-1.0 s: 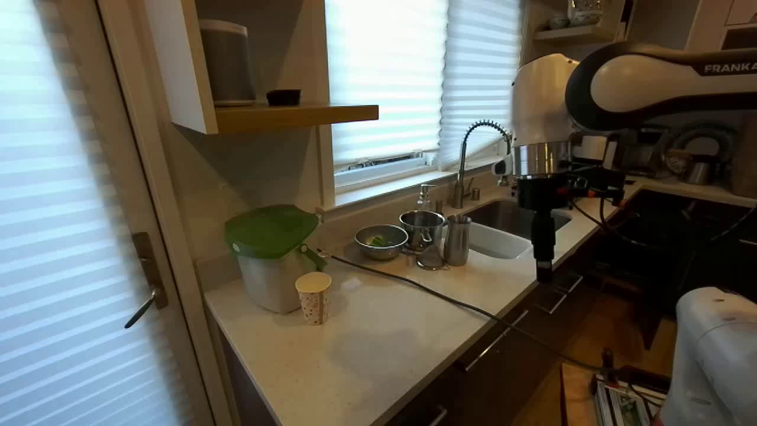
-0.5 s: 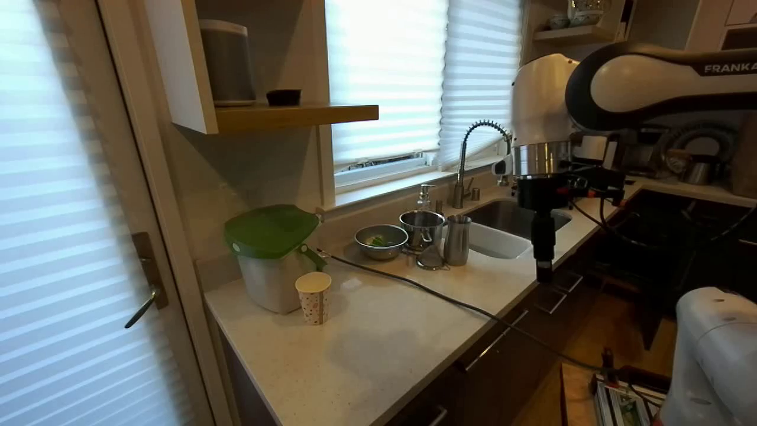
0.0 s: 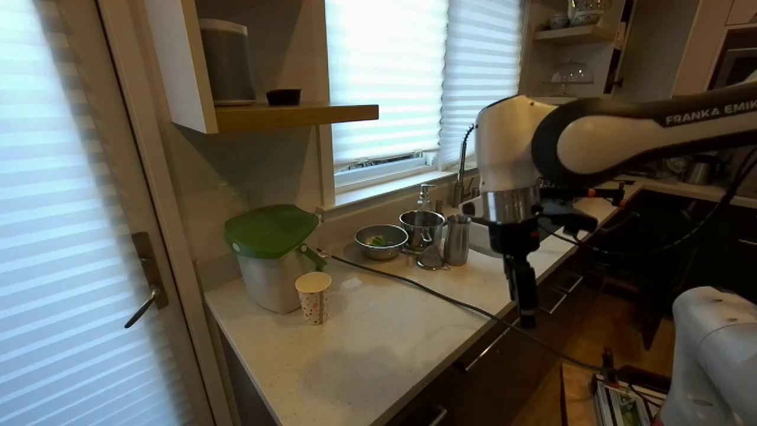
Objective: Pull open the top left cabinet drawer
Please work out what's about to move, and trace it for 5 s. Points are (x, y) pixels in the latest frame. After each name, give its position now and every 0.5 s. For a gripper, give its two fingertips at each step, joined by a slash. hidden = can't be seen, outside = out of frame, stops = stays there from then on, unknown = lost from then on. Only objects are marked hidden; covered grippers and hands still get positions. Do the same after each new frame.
gripper: (517, 299)/(527, 324) (464, 372)/(486, 415) (451, 399)/outside (441, 405)/outside (432, 417)/outside (426, 420)/outside outside outside outside outside outside

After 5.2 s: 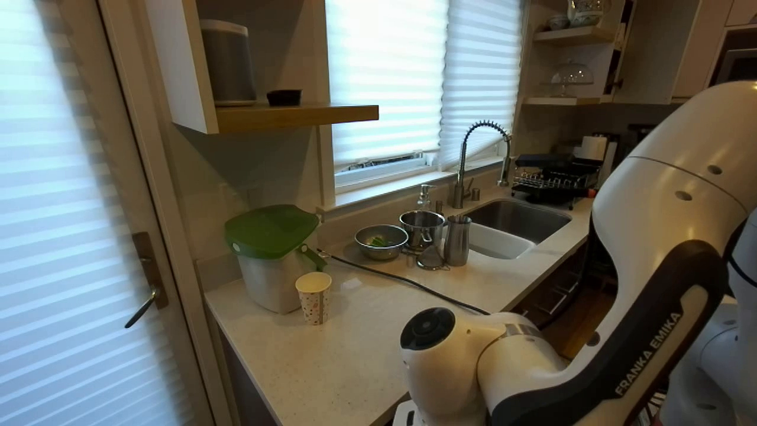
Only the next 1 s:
gripper: outside outside (475, 354)/(506, 403)

